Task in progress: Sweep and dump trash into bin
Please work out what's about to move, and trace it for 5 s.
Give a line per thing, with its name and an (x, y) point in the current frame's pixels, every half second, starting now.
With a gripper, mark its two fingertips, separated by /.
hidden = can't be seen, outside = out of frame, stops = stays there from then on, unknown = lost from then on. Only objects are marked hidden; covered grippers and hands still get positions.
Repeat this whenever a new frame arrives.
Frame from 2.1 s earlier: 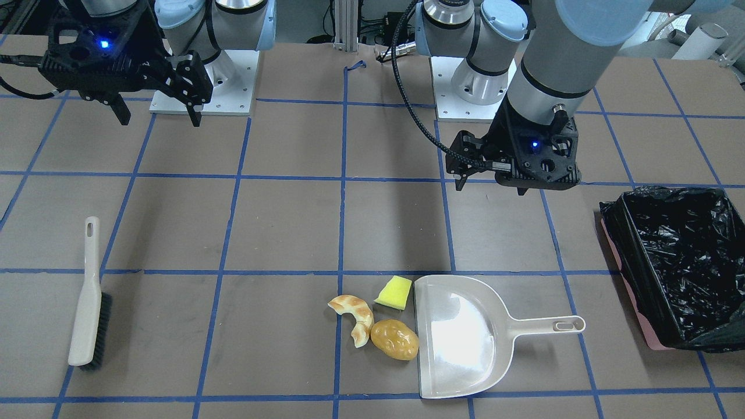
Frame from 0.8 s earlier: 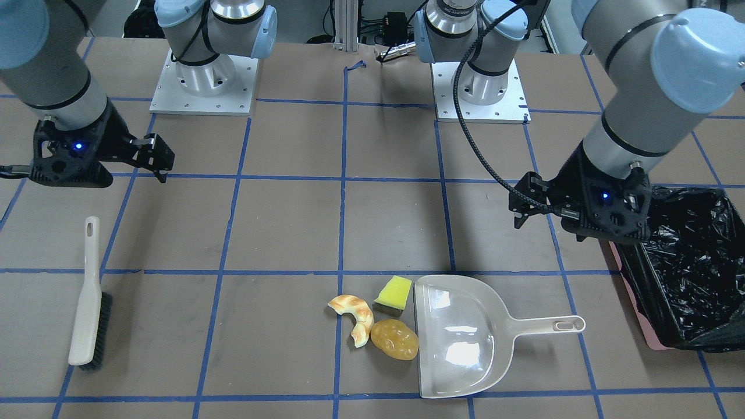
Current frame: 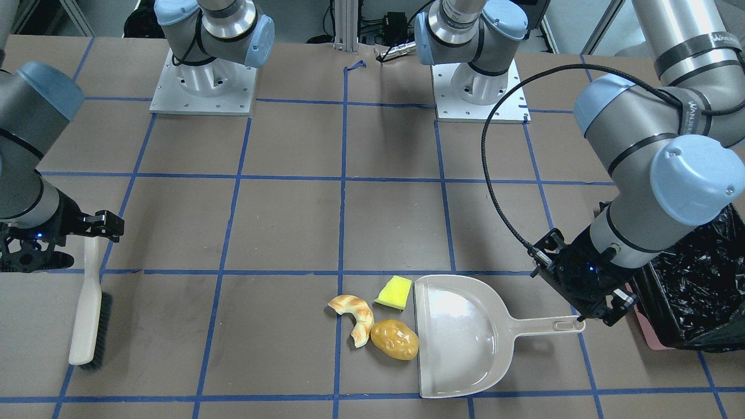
white hand brush: (88, 305) (88, 305) (88, 305) (88, 305) (88, 304) (86, 300) (85, 295) (104, 288) (137, 279) (190, 275) (251, 273)
robot's left gripper: (576, 316)/(533, 276) (561, 353)/(531, 307) (546, 369)/(528, 322) (529, 346)/(517, 301) (530, 344)/(519, 299) (518, 338)/(508, 293) (507, 337)/(499, 294) (504, 335)/(497, 296) (502, 329)/(497, 304) stops
robot's right gripper: (120, 240)/(71, 243) (117, 242)/(71, 245) (118, 239)/(78, 242) (113, 237)/(91, 239) (115, 237)/(93, 239) (111, 238)/(97, 239) (107, 234)/(93, 235) (126, 215)/(111, 214) (186, 199)/(171, 197) (241, 201)/(228, 198) (296, 207)/(284, 204)

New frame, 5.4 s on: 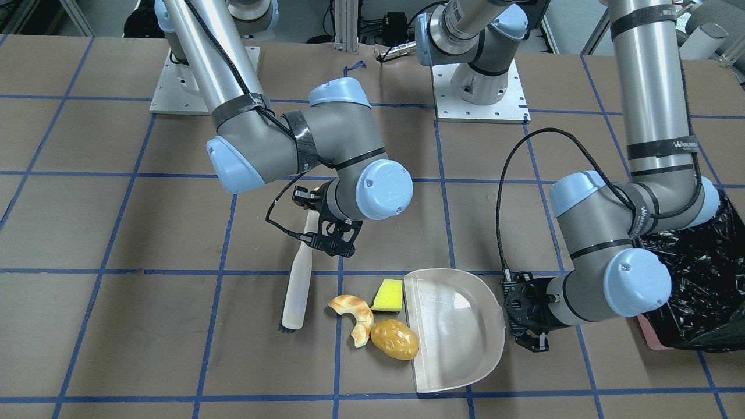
white hand brush: (300, 272) (312, 275) (323, 277) (335, 280) (347, 283) (360, 285) (373, 287) (391, 282) (408, 278) (422, 274) (413, 274)
yellow sponge piece: (388, 296) (388, 296) (388, 296) (388, 297) (390, 300) (393, 304) (398, 307) (418, 305) (439, 302) (456, 300) (457, 299)
curved croissant: (354, 318) (356, 318) (357, 319) (360, 321) (367, 328) (374, 335) (382, 341) (395, 338) (408, 335) (419, 333) (422, 333)
golden-brown potato: (395, 340) (395, 340) (395, 340) (395, 342) (399, 350) (403, 358) (406, 364) stops
robot's right gripper: (319, 209)/(307, 206) (331, 213)/(320, 209) (343, 216)/(332, 212) (353, 222)/(342, 218) (368, 225)/(357, 221) (378, 228)/(367, 225) (386, 231)/(375, 228) (397, 230)/(386, 227) (416, 220)/(405, 218) (431, 212)/(419, 211) (444, 203)/(432, 202)

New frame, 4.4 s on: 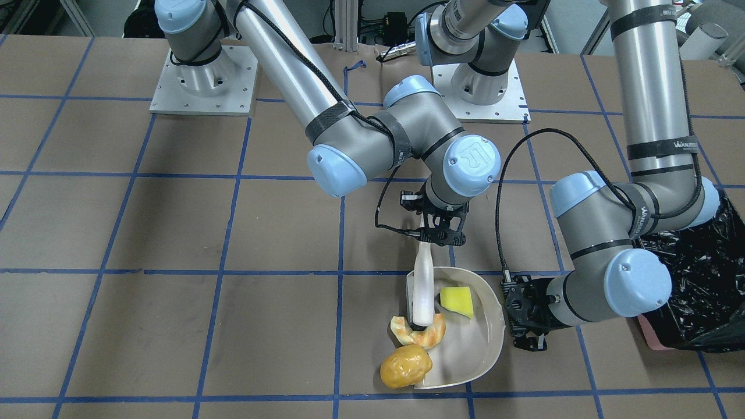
white hand brush: (424, 274) (414, 274) (405, 274) (377, 293) (331, 330) (324, 352) (328, 365) (343, 352) (359, 339) (380, 327) (399, 317)
curved croissant: (419, 333) (421, 333) (424, 333) (424, 332) (423, 331) (423, 331) (423, 330) (423, 328) (424, 326) (427, 319) (435, 314)
golden-brown potato: (405, 367) (402, 364) (399, 362) (398, 361) (398, 361) (398, 361) (399, 360) (401, 359) (404, 357) (419, 352) (438, 349)
robot's right gripper: (429, 213)/(417, 212) (443, 204)/(432, 203) (429, 194)/(417, 193) (375, 219)/(362, 218) (323, 250)/(310, 251) (308, 284)/(294, 286) (312, 285)/(299, 288) (328, 275)/(315, 279) (347, 265)/(335, 268) (367, 256)/(355, 259) (388, 249)/(377, 251)

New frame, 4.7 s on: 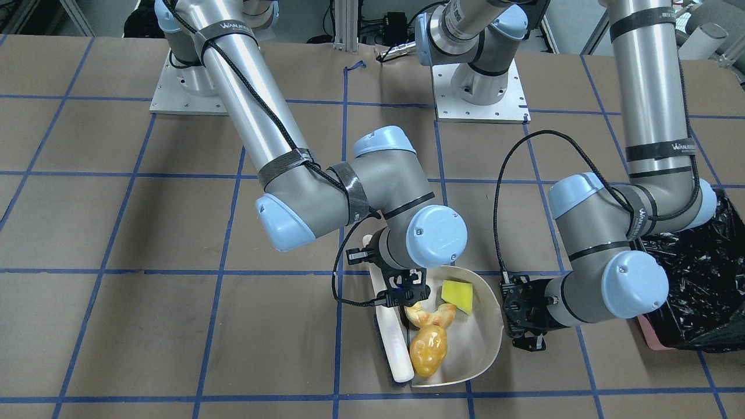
white hand brush: (389, 321) (407, 313) (425, 305) (424, 306) (372, 309) (274, 305) (176, 301) (126, 303) (104, 309) (82, 315) (76, 313)
white dustpan: (466, 324) (466, 324) (466, 324) (466, 325) (469, 328) (477, 333) (486, 338) (531, 328) (600, 310) (668, 291) (728, 255)
yellow sponge piece: (459, 296) (462, 297) (466, 298) (467, 300) (469, 301) (476, 304) (483, 307) (523, 296) (583, 276) (643, 256) (709, 225)
curved croissant: (428, 314) (440, 313) (451, 312) (450, 312) (446, 315) (453, 320) (461, 325) (502, 316) (565, 298) (628, 280) (695, 247)
golden-brown potato: (428, 349) (444, 349) (460, 348) (462, 350) (459, 354) (472, 360) (485, 367) (536, 356) (610, 335) (684, 315) hidden
robot's left gripper: (499, 323)/(498, 316) (500, 323)/(498, 316) (500, 323)/(498, 316) (500, 323)/(498, 316) (498, 324)/(497, 317) (497, 324)/(496, 318) (511, 326)/(509, 322) (541, 326)/(539, 321) (613, 302)/(611, 298) (686, 266)/(682, 262) outside
robot's right gripper: (375, 253)/(363, 256) (400, 245)/(388, 247) (421, 237)/(409, 238) (423, 235)/(412, 236) (390, 238)/(378, 238) (323, 241)/(310, 240) (219, 226)/(205, 225) (138, 231)/(124, 230) (114, 250)/(99, 249) (109, 249)/(94, 249) (105, 244)/(91, 244)

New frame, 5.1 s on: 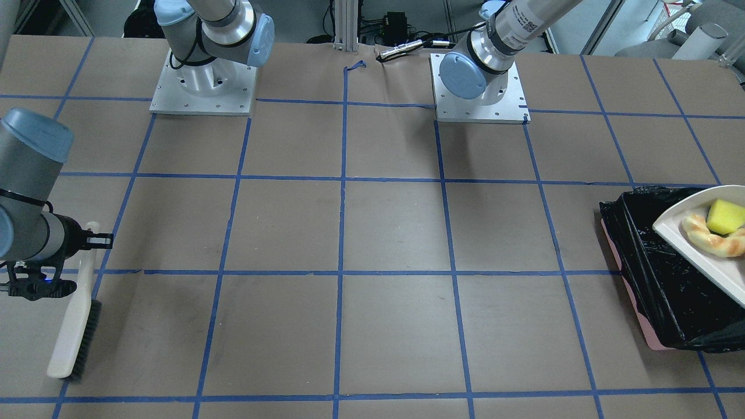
white dustpan: (743, 244) (743, 239) (742, 236) (739, 237) (738, 237) (739, 238) (741, 240) (742, 242) (734, 244) (716, 250) (654, 271)
yellow sponge piece: (726, 216) (731, 208) (735, 204) (736, 210) (735, 212) (727, 225) (713, 247) (700, 270) (694, 276) (690, 278) hidden
curved croissant: (712, 239) (715, 227) (716, 219) (718, 221) (718, 225) (706, 233) (685, 243) (664, 252) (660, 254) (660, 254) hidden
golden-brown potato: hidden hidden (739, 251) (724, 250) (679, 249) (652, 249) (650, 250) (648, 250) (647, 250) (647, 250) hidden
robot's left gripper: outside outside outside outside outside outside outside outside outside outside (702, 254)/(699, 250)
robot's right gripper: (106, 244)/(91, 243) (108, 238)/(94, 237) (111, 238)/(97, 237) (110, 242)/(96, 241) (112, 243)/(98, 243) (112, 244)/(98, 243) (116, 244)/(95, 243) (118, 245)/(87, 244) (111, 241)/(59, 240) (95, 210)/(36, 210) (126, 175)/(65, 175)

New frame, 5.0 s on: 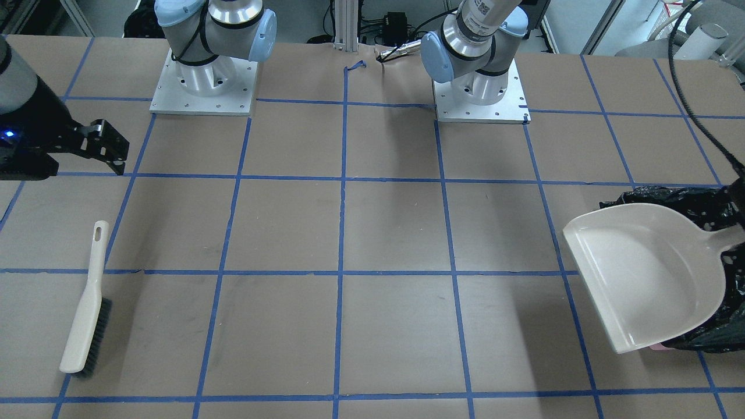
white dustpan: (656, 271) (570, 284) (507, 295) (486, 302) (479, 306) (478, 310) (477, 313) stops
robot's left gripper: (704, 254)/(701, 249) (598, 276)/(596, 271) (545, 290)/(544, 285) (521, 302)/(521, 297) (515, 312)/(515, 307) (513, 315)/(512, 310) (514, 317)/(513, 312) (512, 318)/(511, 314) (512, 319)/(511, 312) (514, 323)/(513, 310) (514, 325)/(512, 306)
robot's right gripper: (124, 175)/(63, 175) (201, 165)/(141, 161) (225, 154)/(166, 151) (230, 151)/(170, 151) (229, 149)/(170, 149) stops

